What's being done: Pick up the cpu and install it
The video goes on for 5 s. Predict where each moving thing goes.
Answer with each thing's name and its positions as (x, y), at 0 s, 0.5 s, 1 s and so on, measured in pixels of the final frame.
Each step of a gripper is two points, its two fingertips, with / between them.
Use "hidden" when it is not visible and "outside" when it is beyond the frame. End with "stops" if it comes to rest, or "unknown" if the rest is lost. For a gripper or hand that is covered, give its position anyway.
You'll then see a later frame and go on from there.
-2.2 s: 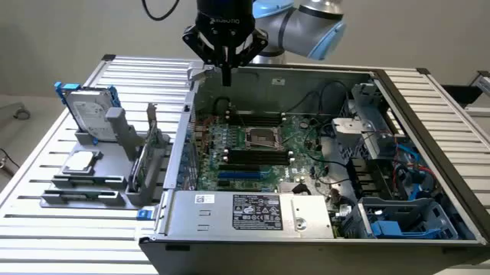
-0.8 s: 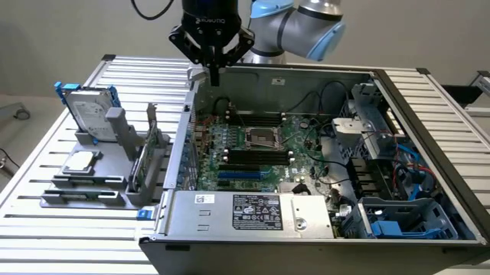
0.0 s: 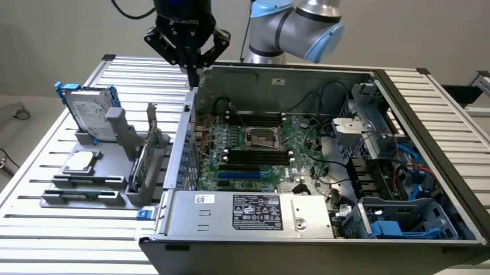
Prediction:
gripper: (196, 84)/(195, 84) (183, 84)/(182, 84) (170, 85)/(170, 85) (157, 87)/(156, 87) (143, 88)/(143, 88) (130, 90)/(130, 90) (117, 91)/(117, 91) (104, 93)/(104, 93) (91, 94)/(91, 94) (79, 96)/(78, 96) (66, 97)/(66, 97)

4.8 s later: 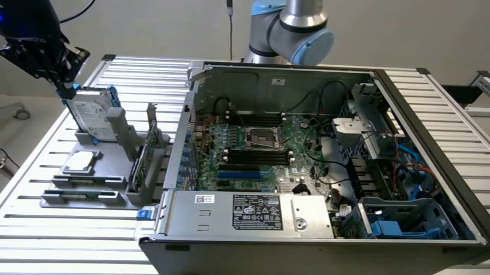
gripper: (71, 96)/(71, 96) (59, 98)/(58, 98) (53, 98)/(53, 98) (53, 98)/(53, 98) (53, 98)/(53, 98) (57, 99)/(48, 98) (63, 99)/(42, 97) (65, 102)/(38, 99) (66, 106)/(39, 103) (67, 109)/(41, 106) (69, 112)/(42, 109)

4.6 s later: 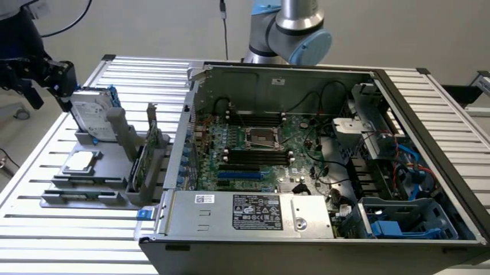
gripper: (68, 109)/(41, 107) (69, 112)/(43, 110) (71, 116)/(45, 114) (73, 119)/(47, 117) (74, 123)/(48, 122) (74, 131)/(48, 129) (77, 138)/(52, 136) (82, 144)/(56, 143) (85, 147)/(59, 146) (86, 150)/(61, 149) (88, 153)/(63, 152)

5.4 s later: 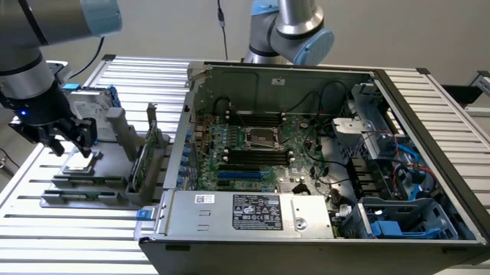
gripper: (87, 155)/(63, 154) (88, 158)/(63, 157) (90, 159)/(66, 158) (92, 161)/(68, 160) stops

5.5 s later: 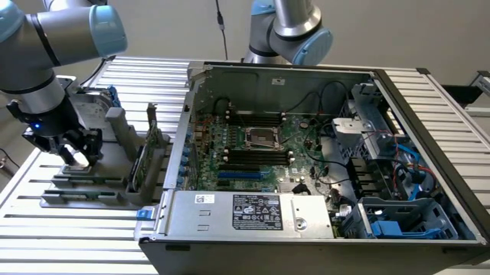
silver square CPU: (80, 160) (79, 158) (75, 154) (70, 147) (66, 140) (61, 131) (57, 124) (59, 115) (64, 106) (71, 96) (80, 90)
gripper: (92, 163)/(71, 162) (92, 161)/(71, 160) (88, 156)/(67, 155) (84, 149)/(62, 148) (79, 142)/(56, 141) (75, 134)/(51, 133) (72, 126)/(47, 124) (73, 117)/(47, 116) (79, 108)/(53, 106) (87, 99)/(60, 97) (97, 92)/(69, 90)

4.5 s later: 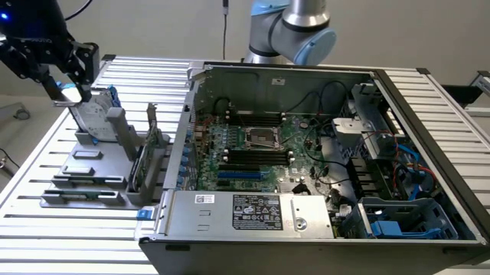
silver square CPU: (71, 96) (80, 90) (89, 83) (99, 77) (112, 74) (125, 72) (139, 70) (152, 68) (167, 67) (182, 67) (194, 67)
gripper: (87, 99)/(60, 97) (97, 92)/(69, 90) (107, 86)/(78, 84) (117, 79)/(88, 77) (128, 73)/(99, 70) (141, 70)/(111, 67) (155, 70)/(125, 67) (169, 70)/(140, 67) (184, 70)/(155, 67) (198, 70)/(170, 67) (212, 71)/(184, 68)

